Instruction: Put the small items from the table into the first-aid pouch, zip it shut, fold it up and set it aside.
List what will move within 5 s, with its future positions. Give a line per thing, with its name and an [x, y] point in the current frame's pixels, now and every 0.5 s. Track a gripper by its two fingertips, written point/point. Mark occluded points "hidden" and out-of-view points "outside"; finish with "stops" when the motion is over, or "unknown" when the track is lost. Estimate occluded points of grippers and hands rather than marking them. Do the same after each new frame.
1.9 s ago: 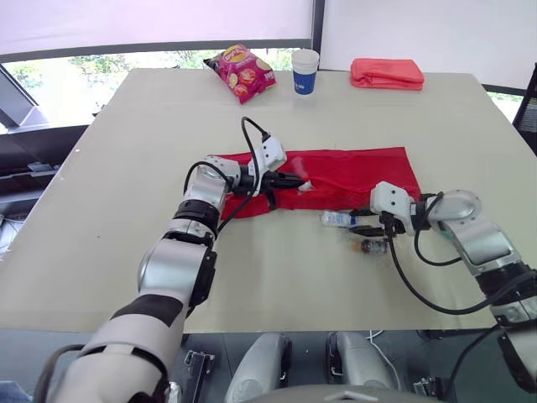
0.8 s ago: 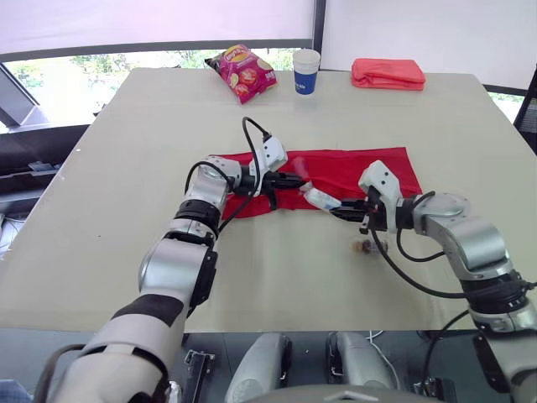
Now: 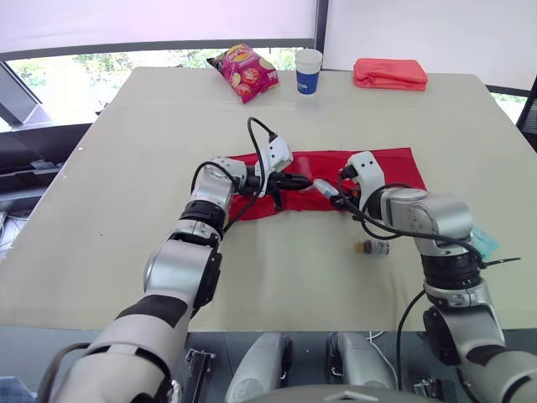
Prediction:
red first-aid pouch: [315, 182] [322, 190] [325, 190] [323, 189] [316, 189] [308, 195] [306, 201] [309, 202] [310, 202] [315, 203] [323, 203]
small white bottle with blue label: [328, 190] [324, 179] [324, 177] [321, 178] [314, 182] [306, 188] [305, 192] [307, 194] [309, 194] [313, 194] [319, 196]
green ring zipper pull: hidden [226, 243] [229, 248] [224, 244] [212, 239] [197, 238] [191, 240] [193, 242] [195, 243] [198, 244] [206, 245]
left gripper: [310, 180]/[313, 183] [320, 191]/[323, 195] [320, 190]/[324, 194] [314, 188]/[317, 191] [304, 190]/[307, 194] [292, 196]/[296, 200] [291, 198]/[295, 202] [294, 201]/[298, 205] [296, 200]/[300, 204] [300, 200]/[303, 203] [306, 201]/[310, 205]
right gripper: [331, 201]/[338, 192] [328, 193]/[335, 187] [324, 192]/[329, 188] [370, 216]/[386, 198] [437, 256]/[460, 222] [484, 290]/[507, 246] [462, 283]/[482, 240] [413, 271]/[425, 232] [375, 265]/[379, 234] [376, 253]/[380, 240] [366, 239]/[370, 232]

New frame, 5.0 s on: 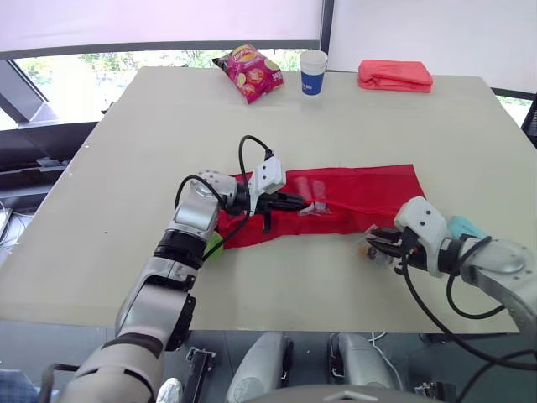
red first-aid pouch: [323, 203] [323, 203] [324, 203] [327, 203] [328, 204] [327, 206] [326, 208] [321, 209] [313, 208] [304, 207] [301, 207]
small white bottle with blue label: [319, 196] [319, 196] [319, 195] [323, 191] [323, 190] [321, 191] [319, 192] [314, 192] [306, 191] [299, 191] [296, 191]
small brown bottle in clear wrap: [377, 254] [375, 253] [370, 248] [349, 225] [339, 212] [337, 206] [335, 201] [329, 197] [322, 196] [314, 195] [312, 195]
green ring zipper pull: [206, 245] [206, 245] [207, 246] [211, 248] [215, 255] [218, 265] [222, 274] [214, 271] [199, 259] [184, 247] [178, 242]
left gripper: [306, 201]/[310, 205] [306, 201]/[310, 205] [307, 201]/[311, 205] [312, 201]/[315, 205] [314, 203]/[317, 207] [315, 206]/[318, 211] [315, 210]/[319, 214] [307, 206]/[309, 216] [293, 195]/[293, 215] [278, 185]/[277, 215] [291, 177]/[289, 214]
right gripper: [366, 239]/[370, 232] [372, 253]/[378, 241] [373, 259]/[380, 244] [349, 238]/[359, 226] [339, 227]/[350, 217] [339, 223]/[348, 215] [338, 220]/[346, 213] [369, 231]/[382, 221] [420, 252]/[443, 235] [471, 274]/[504, 249] [511, 293]/[535, 264]

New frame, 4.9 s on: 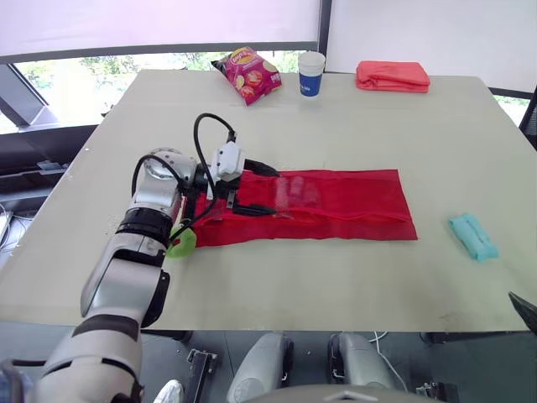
red first-aid pouch: [301, 207] [301, 207] [304, 207] [304, 206] [304, 205] [305, 204] [304, 204] [303, 204] [307, 205] [313, 209] [315, 211]
teal rolled bandage: [473, 236] [476, 238] [479, 239] [479, 239] [479, 239] [479, 239] [475, 238] [447, 234] [400, 224] [385, 209] [389, 204]
green ring zipper pull: [178, 242] [178, 241] [181, 239] [181, 239] [181, 239] [181, 239] [180, 240] [180, 240] [183, 239] [187, 238] [190, 242]
left gripper: [280, 175]/[278, 212] [336, 189]/[334, 226] [363, 198]/[368, 230] [366, 200]/[370, 222] [369, 203]/[373, 213] [371, 203]/[375, 207] [371, 201]/[374, 205] [371, 200]/[374, 205] [376, 203]/[379, 207] [382, 207]/[385, 211] [385, 207]/[388, 211]
right gripper: [508, 293]/[535, 264] [522, 293]/[535, 264] [507, 296]/[535, 267] [494, 280]/[528, 258] [480, 264]/[518, 250] [468, 250]/[503, 242] [460, 244]/[488, 237] [435, 242]/[463, 233] [389, 231]/[411, 221] [377, 215]/[391, 204] [378, 212]/[394, 201]

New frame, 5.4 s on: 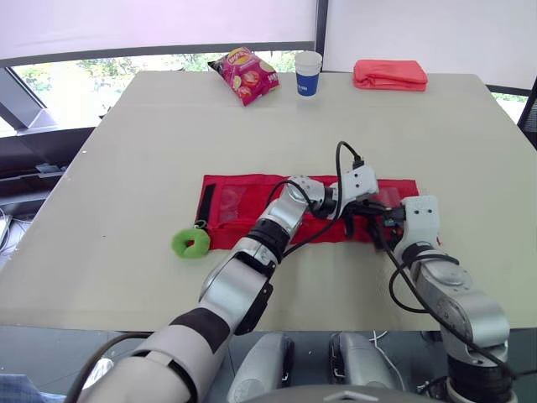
red first-aid pouch: [315, 212] [313, 210] [319, 211] [319, 212] [321, 212] [323, 213] [401, 231] [444, 238] [445, 239] [446, 240] [452, 242]
small white bottle with blue label: hidden hidden hidden hidden [316, 197] [317, 198] [396, 215] [444, 222] [444, 222] [446, 223] [449, 225]
small brown bottle in clear wrap: hidden hidden hidden hidden [331, 202] [332, 203] [414, 221] [463, 228] [463, 228] [466, 230] [468, 232]
teal rolled bandage: [389, 205] [388, 205] [396, 201] [394, 202] [395, 202] [396, 203] [482, 222] [529, 228] [529, 230] [532, 233] [534, 235]
green ring zipper pull: [190, 243] [190, 243] [196, 243] [195, 243] hidden [196, 243] [279, 263] [329, 271] [329, 271] [331, 271] [337, 263]
left gripper: [386, 207]/[389, 212] [384, 207]/[388, 212] [392, 212]/[395, 216] [395, 203]/[400, 220] [321, 190]/[326, 227] [289, 187]/[299, 224] [282, 197]/[285, 240] [268, 201]/[267, 249] [271, 199]/[281, 231] [301, 203]/[320, 221] [328, 203]/[339, 215]
right gripper: [370, 220]/[401, 210] [382, 228]/[404, 223] [390, 217]/[397, 214] [453, 224]/[477, 221] [423, 236]/[428, 233] [425, 235]/[429, 233] [504, 258]/[508, 254] outside [514, 252]/[519, 249] [435, 265]/[461, 229] [431, 283]/[457, 242]

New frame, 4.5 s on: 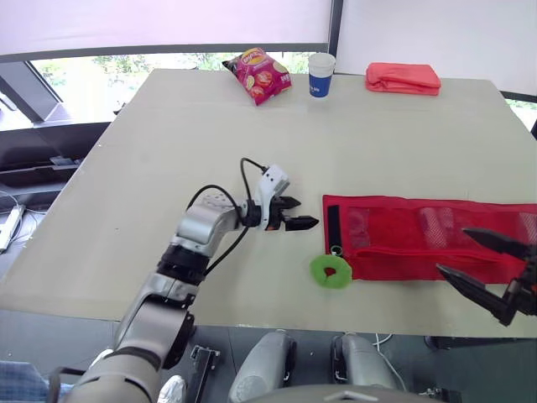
red first-aid pouch: [446, 240] [452, 242] [446, 239] [427, 229] [423, 228] [423, 228] [422, 228] [421, 228] [420, 228] [418, 226] [424, 226]
small white bottle with blue label: [446, 223] [449, 225] [442, 223] [424, 215] [421, 213] [421, 213] [420, 213] [419, 212] [419, 212] hidden [415, 209]
small brown bottle in clear wrap: [466, 230] [468, 232] [461, 229] [442, 220] [439, 219] [439, 219] [438, 218] [436, 218] [436, 217] stops
teal rolled bandage: [532, 233] [534, 235] [528, 233] [510, 226] [507, 224] [507, 224] [505, 223] [504, 221] [504, 221] [501, 219] [499, 218]
green ring zipper pull: [331, 271] [337, 263] [338, 252] [319, 242] [313, 243] [313, 243] [314, 241] [315, 243] [314, 242] [338, 228] [384, 228]
left gripper: [301, 203]/[320, 221] [328, 203]/[339, 215] [338, 202]/[343, 207] [324, 186]/[330, 189] [321, 186]/[327, 189] [322, 186]/[328, 190] [322, 186]/[327, 190] [320, 189]/[326, 192] [320, 190]/[326, 193] [316, 189]/[322, 192] [315, 195]/[320, 194]
right gripper: [435, 265]/[461, 229] [431, 283]/[457, 242] [422, 291]/[447, 247] [369, 270]/[390, 226] [314, 275]/[328, 231] [305, 259]/[312, 244] [311, 244]/[315, 240] [303, 263]/[310, 242] [304, 257]/[310, 243] [328, 230]/[335, 225] [383, 227]/[388, 224]

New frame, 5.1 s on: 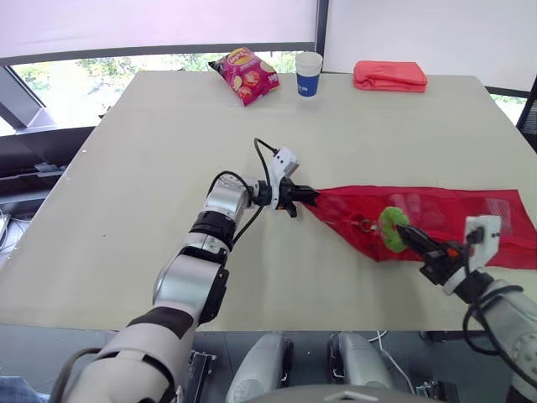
red first-aid pouch: [426, 226] [420, 226] [415, 226] [412, 225] [415, 226] [415, 226] [410, 223] [396, 218] [388, 217] stops
small white bottle with blue label: [415, 209] [414, 210] [414, 210] hidden hidden hidden hidden [392, 204] [386, 204] [384, 203] [381, 202]
small brown bottle in clear wrap: [433, 215] hidden hidden hidden hidden hidden hidden [408, 210] [402, 211] [399, 211] [396, 210]
teal rolled bandage: [499, 217] [497, 215] [495, 213] [492, 211] [497, 213] [496, 213] [490, 213] [476, 212] [471, 214] [469, 214] [465, 212]
green ring zipper pull: [394, 229] [369, 220] [348, 214] [347, 215] [349, 214] [348, 215] [369, 226] [434, 242] [487, 245] hidden [535, 234]
left gripper: [315, 196]/[320, 194] [312, 189]/[321, 197] [311, 192]/[322, 205] [316, 234]/[322, 233] [300, 245]/[305, 242] [306, 234]/[310, 231] [297, 228]/[301, 225] [280, 219]/[284, 217] [273, 214]/[277, 212] [270, 214]/[274, 211] [268, 213]/[272, 211]
right gripper: [395, 228]/[400, 225] [367, 219]/[373, 216] [345, 212]/[350, 209] [343, 212]/[349, 209] [345, 212]/[350, 208] [344, 213]/[349, 210] [368, 225]/[374, 222] [437, 242]/[443, 240] [490, 246]/[495, 243] outside outside

